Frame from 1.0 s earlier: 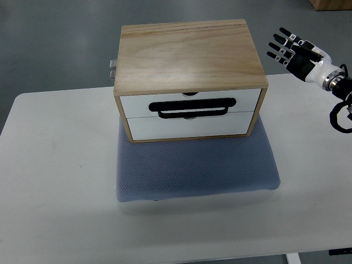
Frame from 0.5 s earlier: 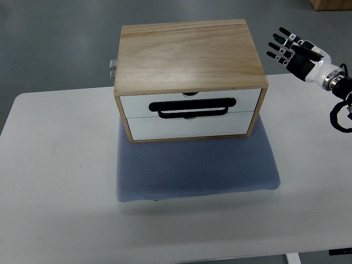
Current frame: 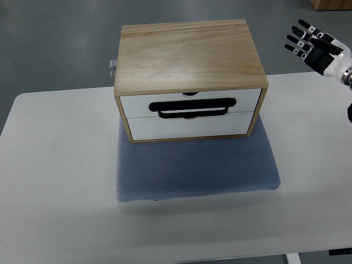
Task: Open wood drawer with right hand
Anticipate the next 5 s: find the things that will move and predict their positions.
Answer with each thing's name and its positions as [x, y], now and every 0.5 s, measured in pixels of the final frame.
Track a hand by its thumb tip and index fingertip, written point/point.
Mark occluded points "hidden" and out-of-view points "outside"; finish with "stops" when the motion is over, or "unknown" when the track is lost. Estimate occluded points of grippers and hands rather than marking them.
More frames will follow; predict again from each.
white-fronted wooden drawer with black handle: [190, 103] [190, 103] [190, 103] [190, 103] [190, 103] [190, 103] [190, 103] [190, 103] [190, 105] [190, 111] [190, 116]
black and white robot hand: [311, 40]/[299, 21] [315, 42]/[306, 19] [306, 40]/[308, 8] [291, 57]/[282, 7] [239, 103]/[204, 46] [205, 140]/[161, 92] [211, 146]/[171, 104] [219, 143]/[181, 103] [221, 149]/[184, 111] [219, 161]/[179, 121] [222, 172]/[178, 132]

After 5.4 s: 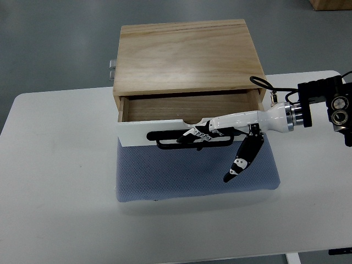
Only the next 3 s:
white-fronted wooden drawer with black handle: [190, 119] [190, 112] [192, 113] [194, 115] stops
black and white robot hand: [224, 181]/[178, 141] [225, 169]/[178, 128] [230, 167]/[182, 123] [236, 164]/[186, 119] [249, 138]/[204, 93] [288, 49]/[269, 12] [310, 57]/[299, 34]

